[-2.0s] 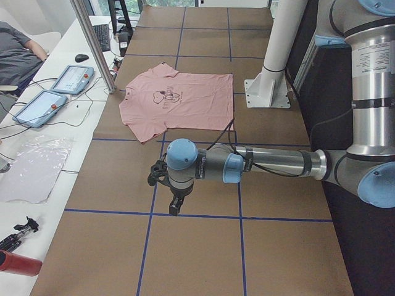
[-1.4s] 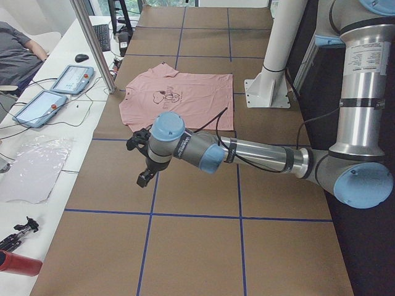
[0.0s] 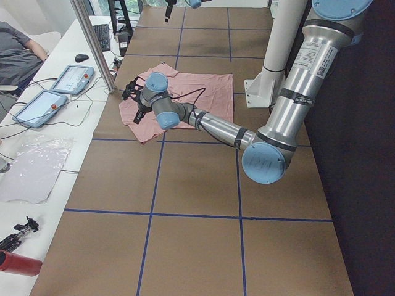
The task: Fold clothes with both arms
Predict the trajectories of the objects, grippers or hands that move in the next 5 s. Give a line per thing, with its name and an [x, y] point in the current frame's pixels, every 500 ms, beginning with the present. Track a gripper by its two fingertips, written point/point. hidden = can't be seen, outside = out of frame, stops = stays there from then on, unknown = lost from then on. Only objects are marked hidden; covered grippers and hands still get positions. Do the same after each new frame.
robot's right gripper: [167, 23]/[169, 19] [162, 46]/[166, 42] [159, 59]/[163, 54] [159, 64]/[162, 60] [161, 65]/[163, 61] [162, 65]/[164, 62] [163, 64]/[163, 64] [162, 64]/[162, 64] [159, 72]/[159, 72] [157, 74]/[158, 74] [152, 72]/[156, 67]

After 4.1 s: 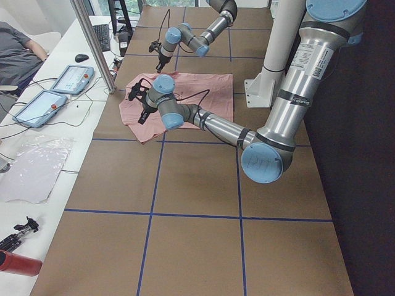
robot's left gripper: [140, 122]/[147, 111] [140, 122]/[147, 111] [141, 126]/[148, 114] [138, 134]/[143, 123] [138, 141]/[141, 133] [139, 144]/[142, 137] [141, 145]/[143, 138] [142, 143]/[143, 140] [142, 134]/[142, 134] [145, 118]/[145, 117] [151, 108]/[151, 108]
robot's right gripper: [159, 73]/[159, 73] [156, 74]/[158, 73] [151, 70]/[157, 64] [155, 57]/[158, 50] [159, 47]/[161, 42] stops

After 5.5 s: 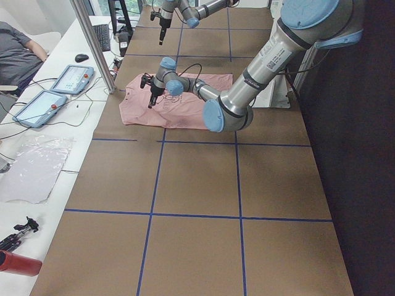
robot's left gripper: [150, 108]/[150, 107] [156, 104]/[159, 97] [170, 99]/[176, 88] [193, 104]/[197, 91] [217, 118]/[216, 108] [227, 130]/[226, 122] [231, 132]/[230, 124] [232, 131]/[231, 125] stops
robot's right gripper: [161, 46]/[163, 41] [166, 47]/[168, 42] [188, 57]/[192, 52] [216, 67]/[220, 63] [226, 71]/[229, 67] stops

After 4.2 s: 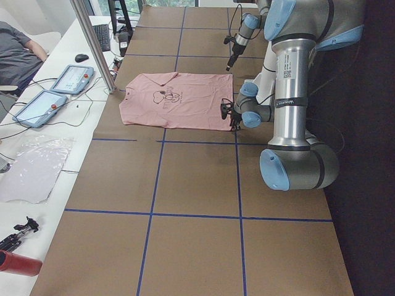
robot's left gripper: [232, 131]/[231, 126] [232, 131]/[231, 128] [231, 129]/[231, 129] [231, 128]/[231, 128] [231, 128]/[231, 127] [231, 128]/[231, 128] [231, 128]/[231, 128] [231, 128]/[231, 127] [232, 124]/[232, 124] [234, 98]/[234, 98] [233, 69]/[233, 69]
robot's right gripper: [227, 71]/[230, 68] [227, 71]/[230, 68] [227, 71]/[231, 68] [228, 75]/[231, 71] [228, 79]/[230, 75] [228, 78]/[230, 74] [229, 78]/[231, 74] [229, 77]/[230, 76] [228, 74]/[228, 74] [231, 57]/[231, 57] [236, 39]/[236, 39]

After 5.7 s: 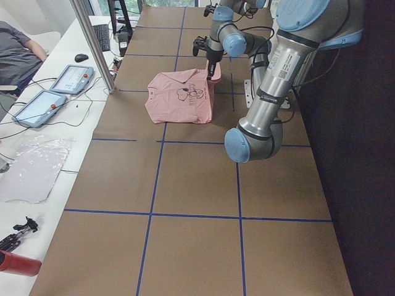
pink T-shirt: [183, 96] [180, 97] [177, 97] [176, 97] [176, 97] [176, 97] [176, 97] [176, 97] [175, 99] [171, 102] [167, 105]
robot's left gripper: [207, 80]/[207, 80] [180, 91]/[180, 91] [158, 107]/[158, 106] [153, 115]/[153, 114] [154, 113]/[158, 106] [178, 115]/[182, 103] [195, 120]/[196, 113] [197, 122]/[198, 117] [199, 120]/[199, 119] [187, 123]/[187, 123] [147, 134]/[147, 134]
robot's right gripper: [211, 44]/[211, 44] [186, 50]/[186, 50] [166, 62]/[166, 62] [160, 67]/[160, 67] [158, 69]/[162, 63] [165, 62]/[168, 55] [166, 61]/[169, 54] stops

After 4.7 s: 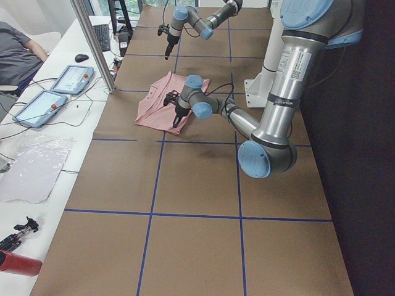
pink T-shirt: [170, 103] [165, 106] [159, 110] [155, 113] [155, 113] [155, 113] [155, 113] [159, 111] [162, 108] [168, 105] [180, 99]
robot's left gripper: [174, 128]/[174, 128] [136, 136]/[136, 136] [120, 142]/[121, 141] [121, 139]/[130, 131] [124, 137]/[134, 128] [124, 137]/[135, 128] [124, 137]/[135, 128] [124, 138]/[135, 128] [124, 138]/[135, 128] [124, 135]/[135, 126] [126, 131]/[137, 121]
robot's right gripper: [167, 60]/[170, 53] [167, 60]/[171, 53] [167, 60]/[171, 53] [166, 69]/[172, 63] [170, 84]/[176, 79] [175, 91]/[181, 85] [177, 92]/[182, 88] [179, 92]/[182, 89] [180, 89]/[181, 89] [187, 79]/[187, 79] [206, 76]/[207, 76]

